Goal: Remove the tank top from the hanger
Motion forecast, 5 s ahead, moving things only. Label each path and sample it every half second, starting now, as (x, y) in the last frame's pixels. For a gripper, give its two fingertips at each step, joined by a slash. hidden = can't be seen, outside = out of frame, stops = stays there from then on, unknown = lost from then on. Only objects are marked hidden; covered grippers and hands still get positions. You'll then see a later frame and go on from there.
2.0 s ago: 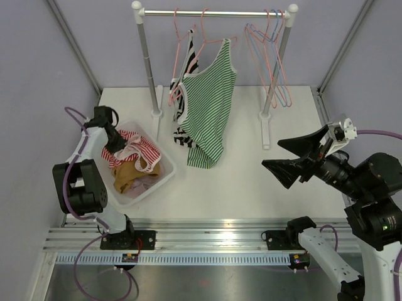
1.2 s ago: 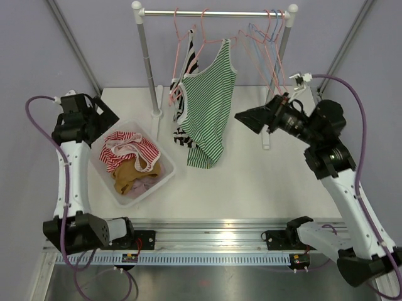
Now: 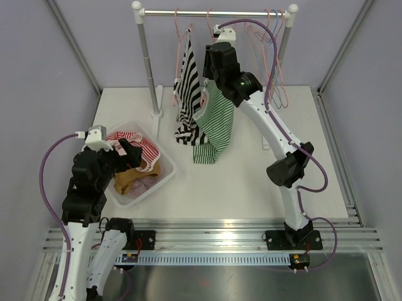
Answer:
green and white striped tank top: (215, 112) (219, 109) (221, 108) (227, 116) (239, 139) (248, 162) (245, 166) (242, 171) (241, 195) (234, 203) (232, 203)
black and white striped tank top: (189, 99) (190, 100) (191, 100) (192, 103) (193, 108) (189, 111) stops
pink wire hanger: (211, 58) (223, 57) (230, 53) (238, 67) (253, 98) (264, 126) (265, 135) (265, 144) (255, 95) (259, 81) (264, 73)
robot's left gripper: (118, 152)/(141, 147) (119, 152)/(142, 148) (120, 152)/(142, 148) (128, 135)/(150, 133) (178, 98)/(203, 105) (215, 99)/(230, 105) (203, 96)/(204, 96) (199, 113)/(199, 113) (230, 156)/(230, 156) (217, 174)/(222, 177) (196, 170)/(216, 183)
robot's right gripper: (208, 65)/(216, 65) (227, 61)/(227, 61) (230, 59)/(230, 59) (240, 55)/(241, 55) (261, 104)/(262, 104) (279, 141)/(279, 141) (280, 154)/(280, 154) (280, 158)/(280, 158) (264, 117)/(264, 117) (268, 99)/(268, 99) (267, 80)/(267, 80)

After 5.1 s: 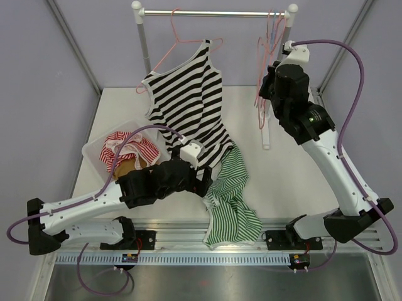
green and white striped tank top: (232, 203) (231, 202) (231, 202) (231, 202) (231, 203) (238, 206) (192, 167) (124, 154) (124, 164) (121, 156) (118, 147)
pink wire hanger: (265, 70) (254, 53) (255, 55) (255, 56) (252, 56) (248, 53) (251, 57) (251, 58) (251, 58) (253, 56) (254, 55)
robot's left gripper: (191, 168)/(212, 181) (183, 167)/(205, 178) (183, 169)/(205, 180) (204, 178)/(224, 190) (220, 195)/(236, 208) (230, 197)/(230, 198) (177, 147)/(177, 147) (103, 138)/(103, 138) (110, 135)/(110, 135) (122, 151)/(122, 151) (111, 125)/(111, 125)
robot's right gripper: (267, 79)/(267, 79) (256, 55)/(256, 55) (250, 62)/(250, 62) (243, 74)/(267, 75) (252, 132)/(271, 121) (267, 153)/(285, 136) (266, 152)/(285, 136) (264, 150)/(283, 133) (256, 146)/(272, 130) (253, 152)/(267, 136) (254, 155)/(268, 138)

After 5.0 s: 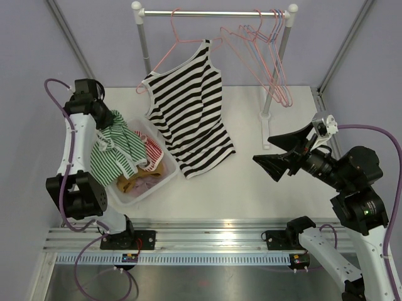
green and white striped tank top: (117, 147) (126, 124) (132, 150) (132, 151) (131, 150) (130, 147) stops
robot's left gripper: (111, 125)/(111, 125) (112, 100)/(112, 100) (110, 152)/(110, 152) (122, 155)/(122, 155) (98, 147)/(120, 139) (97, 144)/(120, 133) (107, 162)/(130, 155) (110, 161)/(133, 154) stops
robot's right gripper: (254, 155)/(268, 138) (254, 155)/(268, 138) (254, 158)/(267, 140) (249, 156)/(260, 140) (242, 143)/(252, 133) (194, 114)/(211, 112) (154, 77)/(179, 78) (164, 66)/(184, 68) (157, 71)/(177, 72) (152, 54)/(173, 57) (165, 63)/(176, 64)

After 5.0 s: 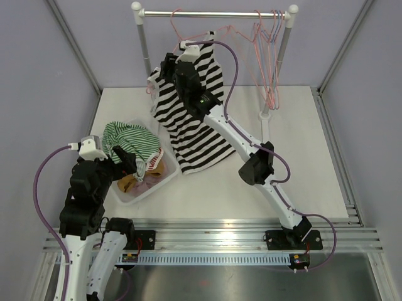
black and white striped tank top: (194, 109) (206, 97) (204, 102) (206, 98) (206, 98) (203, 103) (203, 121) (215, 149) (220, 162) (221, 166) (221, 167)
pink wire hanger: (186, 50) (195, 50) (195, 50) (196, 48) (195, 48) (195, 47) (197, 71) (218, 122) (227, 144) (229, 149) (230, 149)
robot's left gripper: (111, 160)/(134, 154) (112, 160)/(134, 154) (112, 160)/(135, 154) (112, 160)/(135, 154) (113, 160)/(136, 154) (114, 160)/(137, 154) (124, 155)/(146, 154) (149, 117)/(167, 127) (199, 109)/(215, 126) (205, 103)/(219, 114) (208, 102)/(225, 118)
robot's right gripper: (162, 63)/(175, 64) (176, 64)/(182, 64) (185, 56)/(190, 57) (172, 64)/(178, 67) (169, 65)/(170, 65) (170, 63)/(170, 64) (183, 92)/(183, 92) (216, 151)/(216, 151) (231, 180)/(231, 180) (235, 184)/(234, 184) (232, 182)/(232, 182)

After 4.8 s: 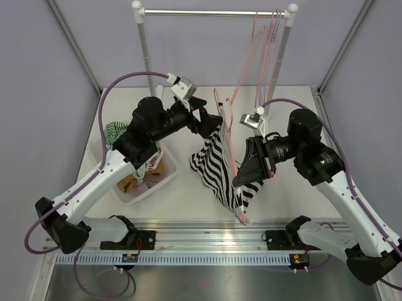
black and white striped tank top: (221, 167) (221, 167) (221, 167) (221, 165) (221, 164) (221, 164) (220, 162) (219, 160) (216, 156) (214, 156) (217, 164)
pink wire hanger: (230, 149) (229, 149) (229, 149) (228, 144) (227, 142) (228, 143) (227, 146) (225, 150) (226, 153) (225, 151) (221, 130)
robot's left gripper: (207, 102)/(224, 118) (209, 101)/(224, 118) (210, 102)/(225, 119) (210, 107)/(225, 126) (209, 110)/(223, 131) (210, 110)/(225, 127) (216, 109)/(221, 114) (212, 106)/(214, 108) (202, 88)/(203, 88) (201, 88)/(201, 88) (205, 107)/(205, 107)
robot's right gripper: (234, 184)/(233, 184) (232, 181)/(232, 181) (232, 181)/(232, 181) (230, 178)/(230, 177) (229, 174)/(229, 174) (230, 175)/(230, 175) (230, 176)/(230, 176) (228, 178)/(228, 178) (234, 187)/(234, 187) (232, 183)/(232, 183) (225, 169)/(225, 169)

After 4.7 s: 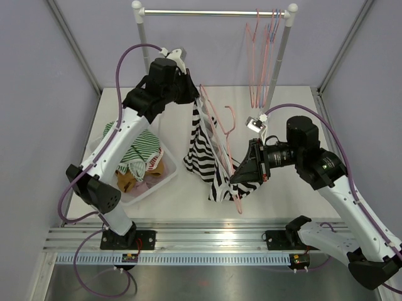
black and white striped tank top: (214, 160) (219, 169) (220, 176) (221, 181) stops
pink wire hanger: (224, 147) (219, 114) (220, 84) (217, 91) (211, 71) (198, 57) (178, 55) (181, 47) (186, 50) (192, 53) (193, 53)
robot's left gripper: (199, 93)/(199, 93) (212, 122)/(212, 122) (215, 143)/(215, 143) (206, 138)/(217, 140) (180, 133)/(202, 134) (149, 146)/(173, 146) (137, 157)/(161, 158) (143, 163)/(166, 166) (140, 162)/(164, 165) (151, 152)/(174, 156) (192, 158)/(213, 167)
robot's right gripper: (230, 180)/(230, 180) (217, 151)/(217, 150) (211, 118)/(211, 118) (210, 118)/(210, 118) (208, 90)/(208, 90) (191, 77)/(191, 77) (172, 75)/(172, 75) (173, 68)/(173, 68) (177, 75)/(178, 77) (186, 87)/(196, 92) (237, 152)/(249, 144)

